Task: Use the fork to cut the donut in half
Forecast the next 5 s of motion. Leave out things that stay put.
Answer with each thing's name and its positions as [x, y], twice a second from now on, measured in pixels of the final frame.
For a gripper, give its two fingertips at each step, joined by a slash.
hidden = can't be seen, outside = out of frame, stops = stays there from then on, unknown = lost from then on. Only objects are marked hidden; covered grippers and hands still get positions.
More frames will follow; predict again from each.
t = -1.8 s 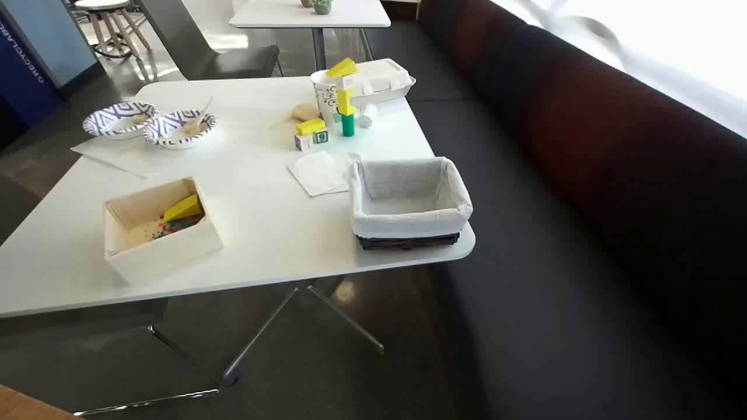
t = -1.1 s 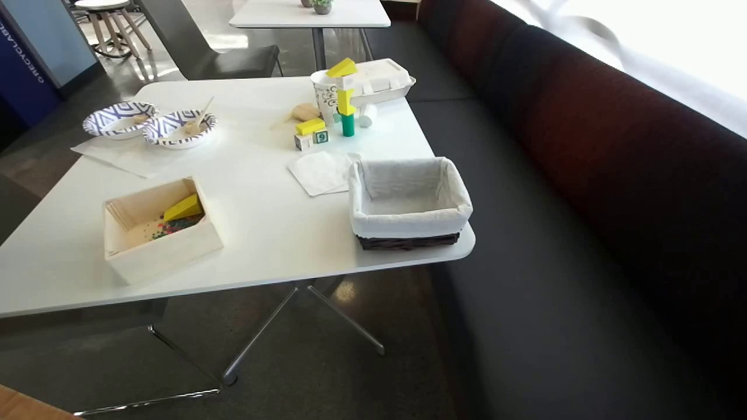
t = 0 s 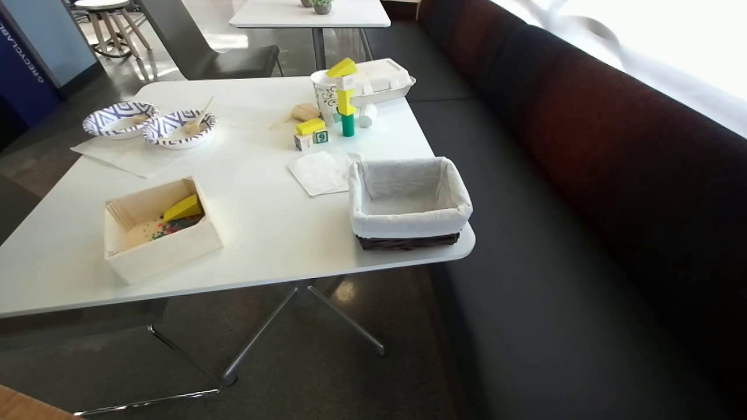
gripper: outside [114, 15]/[67, 8] [161, 61]/[126, 54] [178, 85]/[147, 78] [183, 87]/[152, 80] [186, 104]/[156, 97] [200, 109]/[172, 99] [214, 108]/[192, 100] [216, 109]/[203, 105] [217, 110]/[207, 107] [213, 108]/[209, 107]

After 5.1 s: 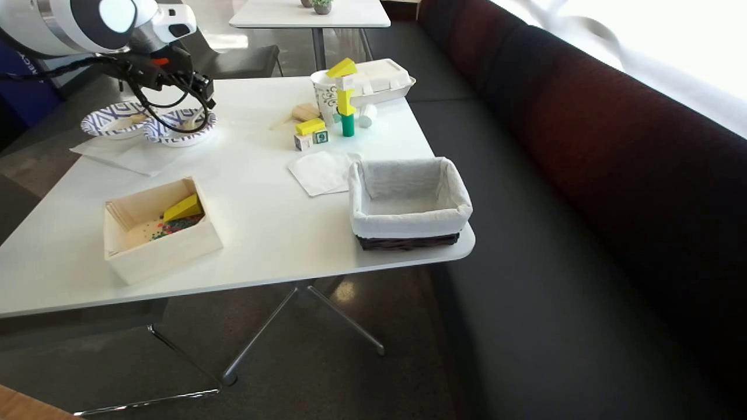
cream plastic fork: [198, 117] [191, 102] [183, 87] [177, 78] [177, 82] [179, 85] [183, 83] [188, 85] [195, 89] stops
gripper: [212, 106]/[208, 105] [208, 76]/[204, 76] [202, 57]/[198, 56] [188, 60]/[185, 59] [189, 65]/[186, 64] [186, 64]/[182, 62] [192, 60]/[188, 58] [197, 66]/[194, 65] [205, 68]/[202, 67] stops

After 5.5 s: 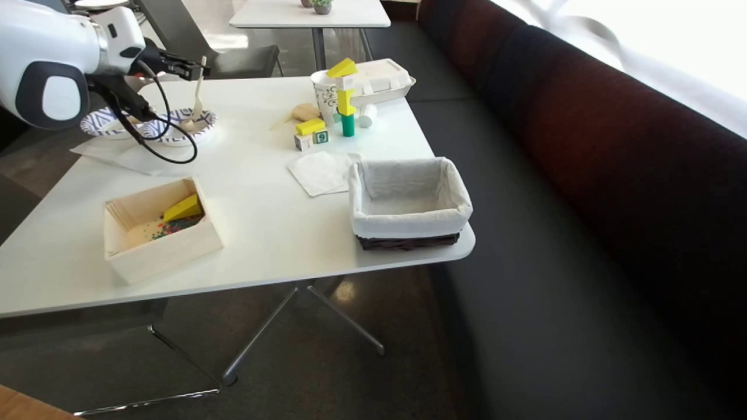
cream plastic fork: [200, 91] [200, 85] [198, 86] [197, 89] [196, 94] [190, 100] [183, 107] [183, 113] [194, 110] [202, 101] [201, 96]
donut piece: [188, 126] [188, 126] [188, 126] [188, 126] [185, 126] [178, 128] [172, 129] [173, 131] [182, 127] stops
gripper: [208, 72]/[205, 70] [208, 64]/[204, 62] [207, 66]/[204, 64] [206, 69]/[203, 67] [206, 75]/[203, 73] [200, 80]/[197, 79] [195, 89]/[191, 88] [197, 97]/[194, 96] [210, 95]/[207, 93] [217, 88]/[214, 85] [220, 78]/[217, 75]

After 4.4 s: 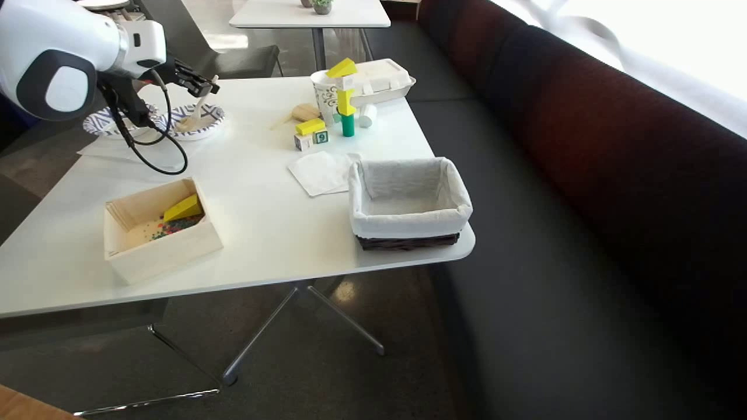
donut piece: [189, 124] [186, 125] [186, 125] [186, 125] [186, 125] [186, 125] [186, 125] [186, 125] [184, 125] [179, 127] [170, 129]

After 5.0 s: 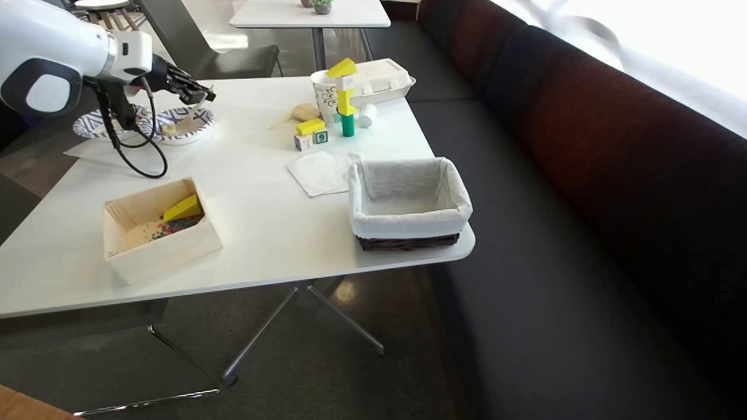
gripper: [213, 98]/[210, 95] [211, 105]/[209, 102] [208, 107]/[205, 104] [205, 109]/[202, 107] [204, 112]/[201, 110] [207, 113]/[205, 111] [209, 112]/[207, 109] [211, 104]/[209, 102] [213, 98]/[210, 95] [205, 98]/[202, 96] [204, 93]/[201, 91]

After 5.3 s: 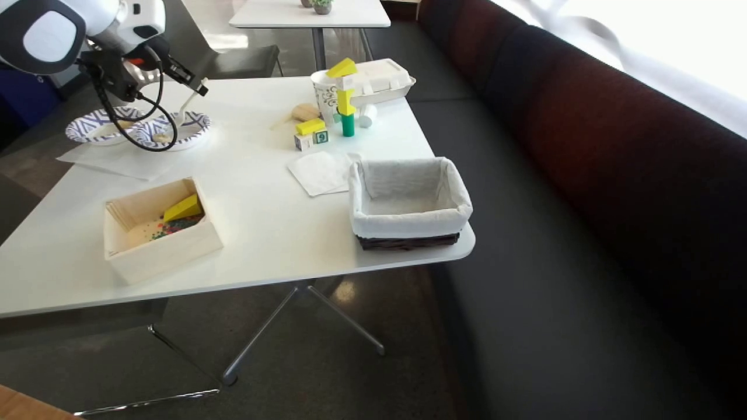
cream plastic fork: [187, 105] [184, 110] [174, 117] [171, 119] [183, 108] [182, 110] [178, 113] [171, 114] [159, 120] [157, 121] [163, 119]
blue patterned paper bowl: [174, 131] [174, 131] [168, 132] [165, 133] [166, 133] [166, 133] [165, 133] [160, 133] [151, 134] stops
donut piece: [161, 136] [161, 137] [156, 139] [153, 140] [155, 140] [155, 140] [155, 140] [151, 139] stops
white paper napkin: [117, 156] [116, 156] [113, 157] [110, 157] [110, 157] [110, 157] [109, 157] [105, 157] [99, 157] stops
gripper: [204, 93]/[201, 91] [201, 98]/[198, 96] [192, 106]/[189, 104] [189, 107]/[185, 105] [200, 91]/[197, 90] [199, 94]/[196, 92] [196, 98]/[193, 96] [188, 100]/[185, 98] [177, 106]/[174, 104] [174, 110]/[171, 107] [189, 106]/[186, 104]

